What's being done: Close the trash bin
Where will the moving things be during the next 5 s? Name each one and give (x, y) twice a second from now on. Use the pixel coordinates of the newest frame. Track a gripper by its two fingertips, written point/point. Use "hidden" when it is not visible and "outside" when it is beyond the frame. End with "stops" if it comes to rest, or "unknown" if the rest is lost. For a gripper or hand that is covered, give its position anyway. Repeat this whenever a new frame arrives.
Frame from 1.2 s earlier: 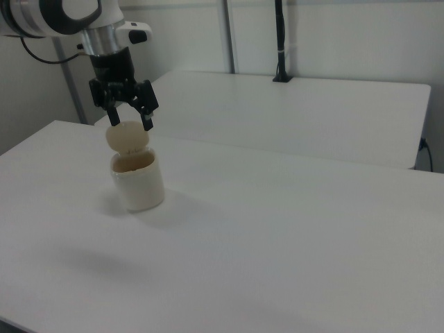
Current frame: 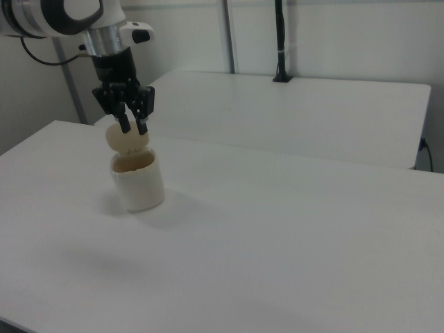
cream trash bin lid: (128, 137) (128, 137) (128, 137) (128, 138) (128, 140) (128, 142) (129, 146) (130, 151) (132, 157) stops
gripper: (145, 132)/(127, 131) (137, 133)/(136, 133) (131, 124)/(131, 124) (119, 108)/(119, 108) (120, 107)/(120, 107) (122, 120)/(122, 121) (124, 137)/(124, 138) (136, 153)/(135, 153) (137, 162)/(137, 162) (138, 163)/(137, 163) (136, 152)/(135, 152)

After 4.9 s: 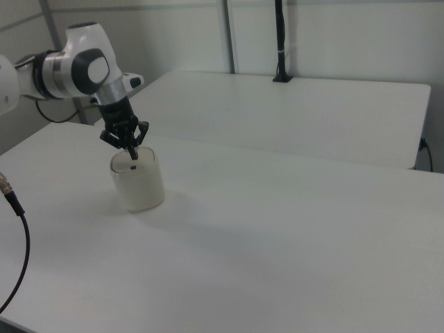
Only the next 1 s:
gripper: (137, 158)/(136, 158) (140, 136)/(138, 136) (147, 133)/(139, 132)

